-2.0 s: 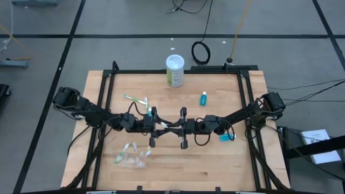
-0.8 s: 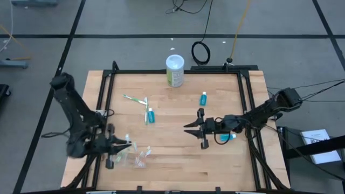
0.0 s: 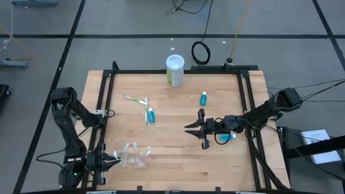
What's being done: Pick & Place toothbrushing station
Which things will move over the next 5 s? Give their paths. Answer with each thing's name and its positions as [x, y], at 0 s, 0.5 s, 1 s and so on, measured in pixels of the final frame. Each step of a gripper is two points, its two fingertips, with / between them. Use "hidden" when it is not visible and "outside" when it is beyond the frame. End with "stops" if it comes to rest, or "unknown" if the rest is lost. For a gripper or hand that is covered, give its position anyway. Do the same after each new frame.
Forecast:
green and white toothbrush: [118, 158] [113, 166] [115, 163] [118, 161] [119, 159] [120, 158] [121, 160] [121, 159] [122, 155] stops
robot's left gripper: [120, 161]/[120, 162] [114, 167]/[114, 168] [119, 157]/[119, 158] [120, 157]/[119, 159] [120, 155]/[119, 160] [119, 153]/[119, 157] [120, 159]/[118, 164] [121, 159]/[120, 164] [120, 163]/[118, 167] [120, 156]/[118, 161] [138, 137]/[138, 144]

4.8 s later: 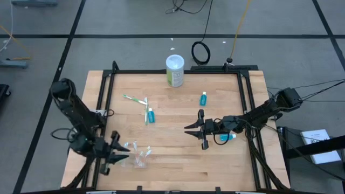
green and white toothbrush: [135, 100] [135, 100] [135, 100] [135, 100] [135, 100] [135, 100] [136, 99] [141, 96] [142, 95] [143, 97] [142, 100]
robot's left gripper: [130, 151]/[128, 156] [130, 103]/[138, 111] [142, 103]/[146, 109] [143, 90]/[149, 94] [122, 95]/[129, 97] [123, 96]/[130, 96] [128, 96]/[134, 96] [139, 92]/[145, 93] [137, 93]/[143, 93] [140, 97]/[142, 97] [143, 97]/[143, 97]

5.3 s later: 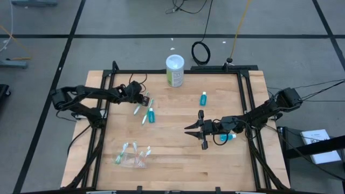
green and white toothbrush: [141, 103] [139, 104] [137, 104] [140, 104] [148, 103] stops
robot's left gripper: [144, 98]/[144, 98] [139, 99]/[143, 101] [138, 102]/[140, 103] [140, 102]/[140, 102] [145, 94]/[145, 94] [144, 98]/[148, 101] [144, 100]/[148, 103] [146, 102]/[146, 102] [150, 93]/[150, 93] [148, 92]/[150, 94] [155, 93]/[159, 97]

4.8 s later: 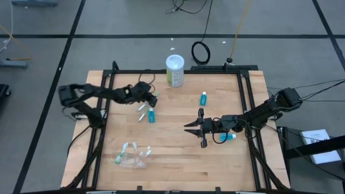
green and white toothbrush: [148, 102] [148, 101] [148, 101] [145, 98] [136, 110] [128, 126] [122, 134] [121, 142] [126, 159] [128, 159] [120, 157]
robot's left gripper: [151, 94]/[156, 97] [154, 94]/[158, 98] [156, 95]/[157, 95] [158, 84]/[159, 85] [141, 101]/[141, 102] [131, 123]/[131, 124] [127, 125]/[127, 126] [127, 147]/[127, 148] [133, 156]/[133, 157] [134, 159]/[134, 161] [125, 156]/[125, 157]

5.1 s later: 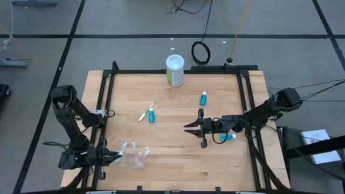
robot's left gripper: [121, 155]/[121, 156] [125, 150]/[125, 151] [126, 150]/[126, 151] [127, 150]/[127, 152] [126, 147]/[127, 156] [130, 147]/[129, 157] [156, 124]/[158, 134] [160, 96]/[165, 101] [156, 95]/[161, 99] [152, 98]/[158, 101] [152, 100]/[157, 104]

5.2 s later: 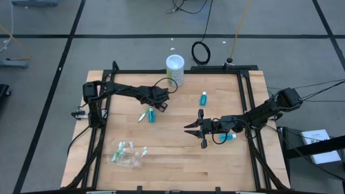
green and white toothbrush: [147, 110] [147, 111] [144, 105] [138, 107] [125, 136] [114, 152] [114, 159] [115, 156] [116, 150] stops
robot's left gripper: [152, 101]/[156, 104] [154, 101]/[156, 102] [154, 88]/[156, 89] [142, 99]/[143, 100] [128, 125]/[129, 127] [114, 143]/[114, 145] [112, 157]/[112, 160] [115, 157]/[115, 159] [114, 158]/[114, 162] [117, 159]/[117, 163] [120, 156]/[119, 165]

